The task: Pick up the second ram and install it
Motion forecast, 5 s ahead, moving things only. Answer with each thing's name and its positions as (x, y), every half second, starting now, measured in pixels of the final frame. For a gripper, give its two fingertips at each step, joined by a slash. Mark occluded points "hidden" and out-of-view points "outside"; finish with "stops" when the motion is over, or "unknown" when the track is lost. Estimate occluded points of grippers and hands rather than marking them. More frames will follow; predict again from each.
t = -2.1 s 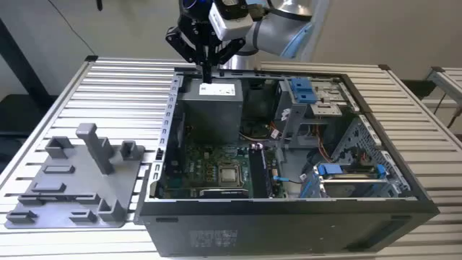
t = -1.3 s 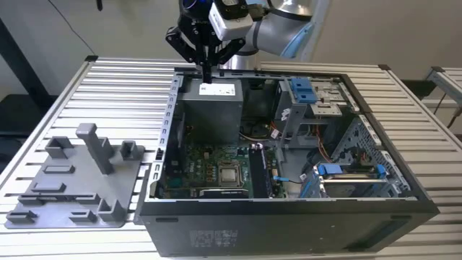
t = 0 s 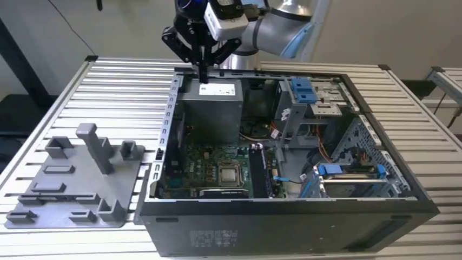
gripper: (204, 79)/(204, 79) (200, 79)/(200, 79) (197, 79)/(196, 79) (193, 79)/(192, 79) (189, 79)/(189, 79) (185, 79)/(185, 79) (182, 79)/(181, 79) (178, 79)/(177, 79) (174, 79)/(174, 79) (169, 79)/(169, 79) (164, 79)/(164, 79)

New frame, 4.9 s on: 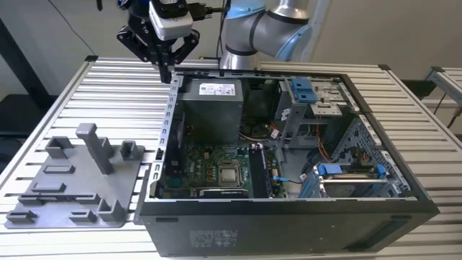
gripper: (165, 79)/(165, 79) (160, 79)/(160, 79) (154, 79)/(153, 79) (148, 79)/(148, 79) (143, 79)/(142, 79) (138, 79)/(137, 79) (131, 79)/(131, 79) (123, 79)/(123, 79) (117, 80)/(117, 80) (112, 81)/(111, 81) (107, 81)/(106, 81)

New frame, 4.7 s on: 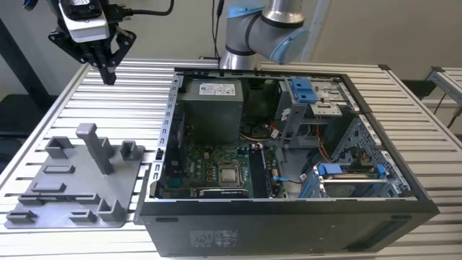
gripper: (110, 81)/(109, 81) (105, 81)/(104, 81) (100, 82)/(100, 82) (95, 83)/(95, 83) (89, 83)/(89, 83) (83, 84)/(82, 84) (75, 84)/(75, 84) (68, 84)/(67, 84) (60, 84)/(59, 84) (52, 84)/(51, 84) (45, 84)/(45, 84)

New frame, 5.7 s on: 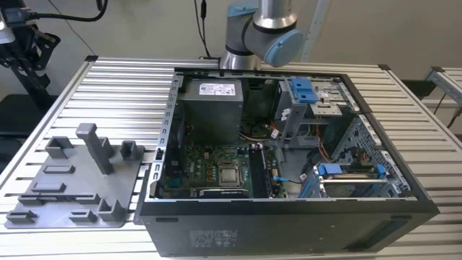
gripper: (43, 84)/(42, 84) (43, 84)/(42, 84) (42, 85)/(42, 85) (41, 87)/(40, 87) (38, 90)/(38, 90) (36, 93)/(35, 93) (33, 97)/(32, 97) (29, 101)/(29, 101) (27, 105)/(26, 105) (24, 109)/(24, 109) (21, 114)/(21, 114)

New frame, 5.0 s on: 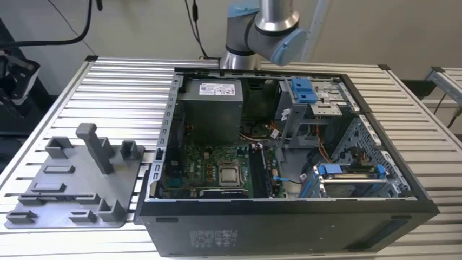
gripper: (21, 114)/(21, 114) (19, 119)/(18, 119) (17, 123)/(16, 123) (15, 126)/(14, 126) (12, 130)/(12, 130) (10, 133)/(10, 133) stops

